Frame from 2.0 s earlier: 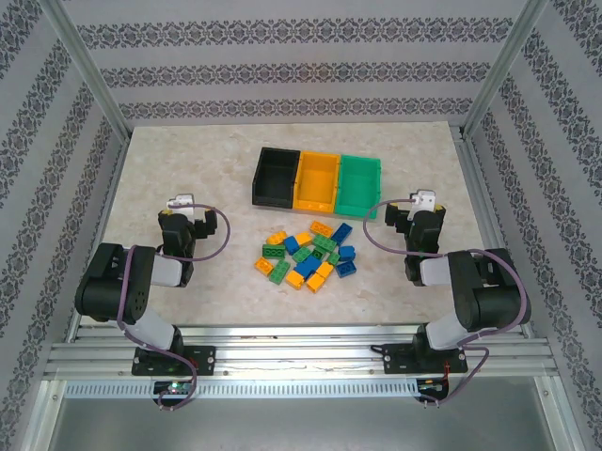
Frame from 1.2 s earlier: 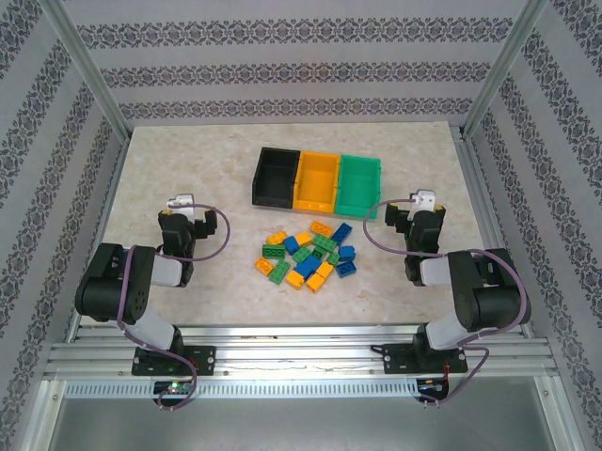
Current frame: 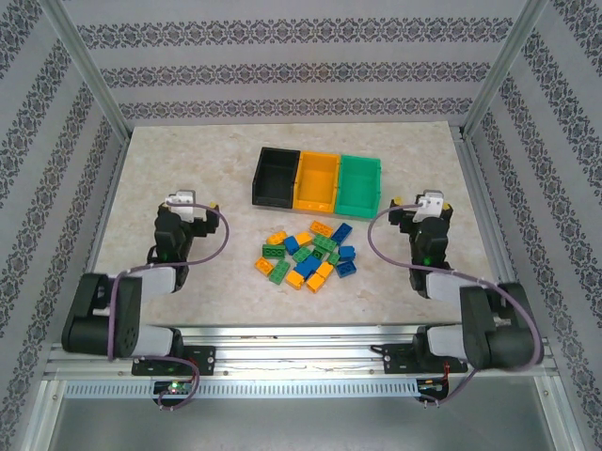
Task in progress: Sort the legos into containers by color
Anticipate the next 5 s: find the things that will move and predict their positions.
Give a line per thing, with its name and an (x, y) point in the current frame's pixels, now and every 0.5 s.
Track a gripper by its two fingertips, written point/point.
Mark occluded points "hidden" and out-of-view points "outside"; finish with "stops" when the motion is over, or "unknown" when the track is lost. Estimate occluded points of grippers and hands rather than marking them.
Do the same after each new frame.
small blue brick: (347, 253) (347, 253) (347, 253) (345, 253) hidden hidden hidden hidden hidden (353, 182) (353, 182)
small orange brick: (304, 239) (304, 239) (304, 239) (304, 239) (300, 236) (300, 236) (300, 236) (300, 236) (300, 236) (297, 235) (290, 234)
robot's left gripper: (177, 202)/(210, 204) (160, 200)/(191, 189) (193, 232)/(220, 220) (196, 246)/(223, 235) (195, 247)/(223, 236) stops
robot's right gripper: (401, 198)/(435, 202) (383, 196)/(410, 203) (337, 246)/(361, 251) (341, 250)/(362, 251) (330, 249)/(350, 251) (332, 248)/(345, 248) (330, 215)/(341, 216) (345, 192)/(364, 196) (333, 241)/(352, 242) (310, 239)/(331, 238) (301, 235)/(326, 235)

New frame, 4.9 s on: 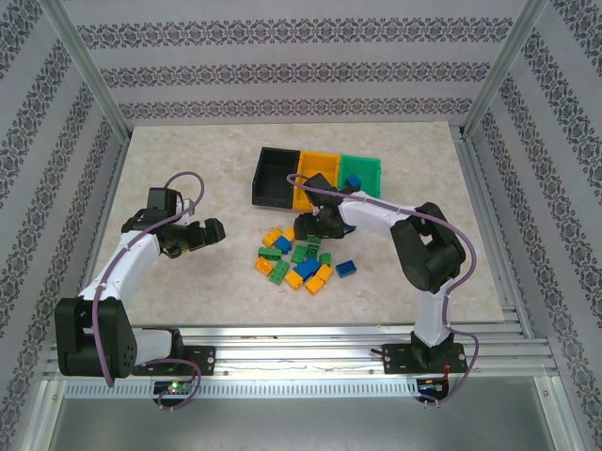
long green brick: (317, 240) (310, 241) (309, 243) (309, 241) hidden hidden hidden hidden (321, 178) (321, 178) hidden
small orange brick: (291, 234) (287, 232) (285, 231) (287, 232) (288, 232) (288, 232) (288, 232) (288, 232) (288, 232) (286, 228) (281, 205)
robot's right gripper: (302, 235)/(326, 235) (295, 236)/(320, 237) (290, 235)/(314, 234) (297, 242)/(321, 241) (307, 242)/(319, 240) (309, 203)/(320, 203) (305, 217)/(323, 217) (298, 247)/(317, 244) (278, 231)/(298, 228) (280, 235)/(297, 233) (281, 225)/(291, 224)

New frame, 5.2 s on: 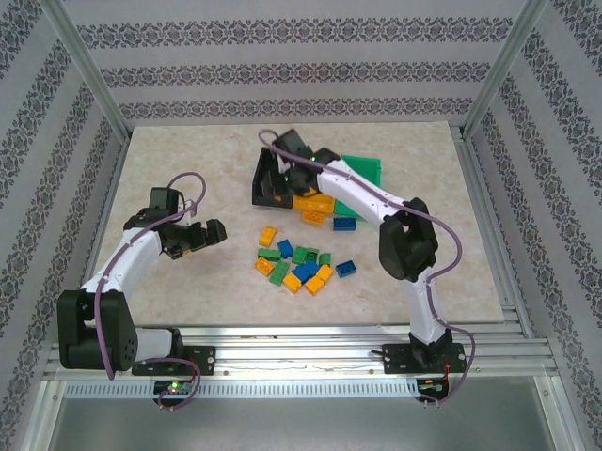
small orange brick: (278, 195) (274, 171) stops
long blue brick: (344, 225) (344, 225) hidden hidden hidden hidden (131, 166) (142, 200) hidden (142, 216) (143, 216)
robot's left gripper: (193, 247)/(221, 237) (192, 246)/(220, 236) (194, 248)/(223, 237) (194, 248)/(222, 237) (194, 248)/(222, 237) (193, 248)/(222, 237) (194, 249)/(223, 238) (194, 249)/(222, 239) (171, 240)/(202, 228) (137, 227)/(168, 216) (128, 215)/(152, 212)
robot's right gripper: (271, 191)/(284, 190) (274, 208)/(294, 206) (322, 235)/(344, 234) (331, 230)/(356, 231) (337, 230)/(355, 229) (331, 225)/(346, 224) (338, 182)/(359, 186) (332, 217)/(354, 218) (329, 211)/(351, 211) (325, 231)/(346, 231) (324, 239)/(344, 238)

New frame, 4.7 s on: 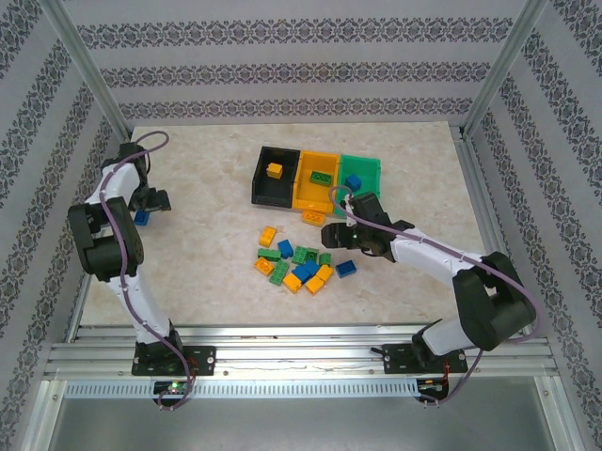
long blue brick: (142, 216) (144, 216) (212, 205) (285, 192) (353, 186) (356, 192) hidden hidden hidden (356, 185) (356, 185)
robot's left gripper: (126, 218)/(159, 212) (137, 216)/(154, 214) (160, 212)/(163, 211) (290, 188)/(294, 189) (348, 174)/(359, 176) (327, 185)/(349, 189) (253, 194)/(274, 188) (209, 202)/(231, 193) (203, 214)/(225, 205) stops
robot's right gripper: (326, 235)/(346, 235) (323, 238)/(343, 237) (317, 235)/(337, 234) (346, 231)/(366, 235) (368, 243)/(388, 250) (348, 250)/(367, 255) (323, 233)/(345, 237) (307, 214)/(329, 217) (301, 216)/(323, 216) (300, 219)/(317, 217) (296, 219)/(303, 218)

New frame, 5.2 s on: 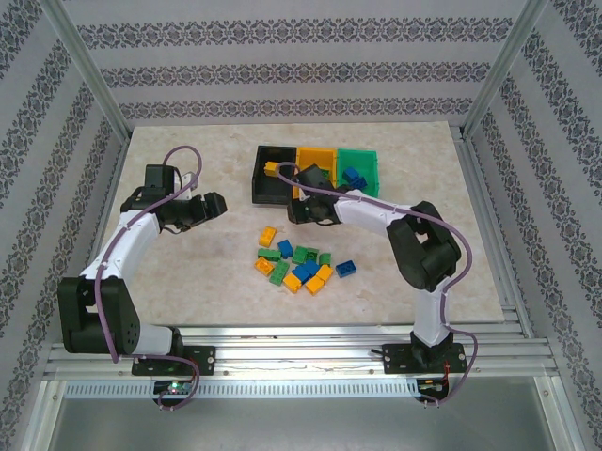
robot's left gripper: (203, 217)/(224, 208) (206, 219)/(226, 210) (210, 224)/(229, 214) stops
robot's right gripper: (293, 214)/(300, 213) (267, 164)/(284, 163) (284, 218)/(301, 216) (253, 250)/(265, 240) (266, 260)/(276, 250) (265, 259)/(275, 248) (259, 257)/(270, 246) (260, 259)/(269, 250) (265, 252)/(272, 245) (297, 188)/(308, 186) (300, 178)/(318, 176)

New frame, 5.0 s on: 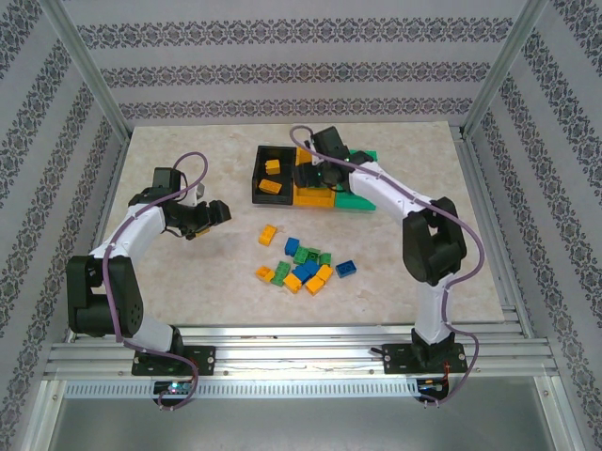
orange brick: (267, 235) (267, 235) (267, 235) (266, 234) (266, 213) (268, 185) (264, 186) (263, 186) (263, 186) hidden hidden
robot's left gripper: (209, 228)/(228, 219) (222, 235)/(241, 226) (253, 242)/(274, 240) (262, 233)/(271, 235) (264, 203)/(273, 204) (259, 170)/(278, 173) (217, 197)/(236, 194) (200, 220)/(218, 214) (201, 225)/(219, 220) stops
robot's right gripper: (300, 177)/(318, 175) (315, 213)/(334, 211) (329, 223)/(348, 221) (335, 231)/(354, 230) (335, 229)/(354, 227) (330, 235)/(349, 233) (264, 262)/(279, 251) (254, 275)/(268, 263) (260, 278)/(267, 271) (249, 244)/(256, 239) (264, 167)/(281, 164)

